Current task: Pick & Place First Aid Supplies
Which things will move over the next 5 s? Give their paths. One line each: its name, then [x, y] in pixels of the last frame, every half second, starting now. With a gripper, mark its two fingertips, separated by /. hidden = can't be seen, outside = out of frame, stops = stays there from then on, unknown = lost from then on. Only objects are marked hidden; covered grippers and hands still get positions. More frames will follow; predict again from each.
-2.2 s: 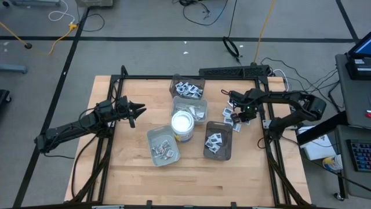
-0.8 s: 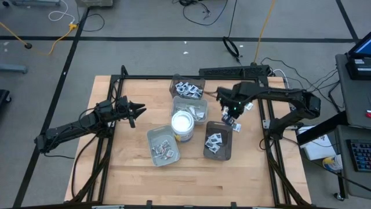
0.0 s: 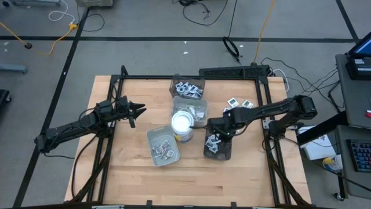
small white wipe packet: [237, 127] hidden hidden [237, 127] [237, 127] hidden hidden hidden hidden hidden [221, 134]
robot's right gripper: [221, 139]/[221, 139] [217, 142]/[218, 141] [217, 138]/[219, 132] [226, 127]/[229, 121] [237, 124]/[240, 119] [235, 126]/[238, 122] [236, 127]/[237, 124] [242, 124]/[243, 124] [245, 118]/[245, 118] [234, 120]/[234, 120] [226, 130]/[227, 130]

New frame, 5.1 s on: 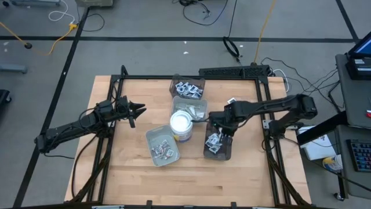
small white wipe packet: hidden hidden [248, 105] [248, 105] [248, 105] [248, 105] [248, 105] [248, 105] hidden hidden [245, 93]
robot's right gripper: [227, 132]/[227, 131] [225, 134]/[225, 134] [223, 137]/[224, 129] [227, 121]/[231, 115] [235, 106]/[242, 102] [243, 98]/[251, 97] [244, 102]/[251, 102] [244, 106]/[249, 106] [246, 102]/[246, 102] [248, 91]/[248, 91] [239, 98]/[239, 98]

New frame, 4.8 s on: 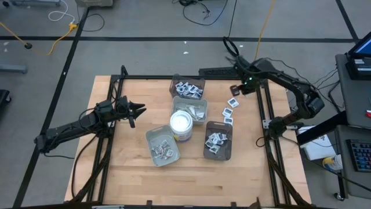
small white wipe packet: [245, 93] hidden hidden hidden hidden [220, 144] stops
robot's right gripper: [244, 94]/[244, 94] [232, 109]/[232, 109] [226, 130]/[226, 130] [218, 142]/[218, 142] [216, 144]/[217, 141] [216, 137]/[218, 131] [221, 114]/[224, 110] [228, 98]/[233, 95] [230, 95]/[235, 93] [228, 103]/[233, 101] [230, 104]/[230, 104]

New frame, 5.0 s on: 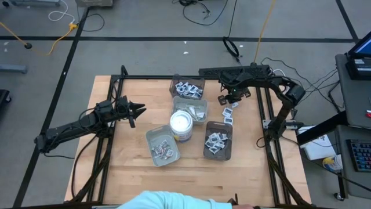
small white wipe packet: [233, 103] [235, 101] [237, 100] hidden hidden hidden hidden [223, 145] stops
robot's right gripper: [230, 104]/[230, 104] [234, 95]/[234, 95] [233, 101]/[233, 101] [223, 124]/[223, 124] [221, 138]/[221, 138] [221, 142]/[221, 142] [220, 141]/[222, 134] [220, 124]/[224, 118] [224, 109]/[228, 105] [222, 108]/[227, 105] [225, 113]/[229, 110]

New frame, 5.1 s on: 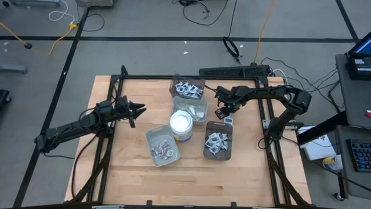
small white wipe packet: [227, 113] hidden hidden hidden hidden hidden [219, 139] stops
robot's right gripper: [225, 113]/[228, 111] [225, 107]/[225, 107] [229, 102]/[229, 102] [224, 119]/[224, 119] [223, 135]/[223, 135] [223, 141]/[223, 140] [218, 136]/[222, 130] [225, 117]/[231, 115] [227, 114]/[234, 114] [226, 118]/[232, 119] [224, 121]/[228, 121]

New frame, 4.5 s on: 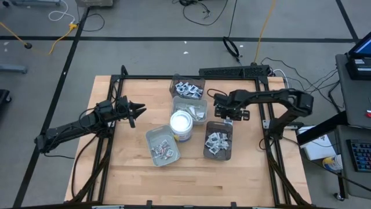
small white wipe packet: [228, 121] [229, 118] [229, 115] [229, 111] [230, 107] hidden hidden hidden hidden hidden [221, 135]
robot's right gripper: [226, 118]/[232, 119] [224, 121]/[228, 121] [226, 116]/[227, 116] [231, 109]/[231, 109] [226, 113]/[227, 113] [225, 133]/[225, 133] [219, 141]/[219, 141] [220, 144]/[220, 143] [214, 130]/[215, 121] [218, 95]/[223, 86] [234, 93]/[240, 86]

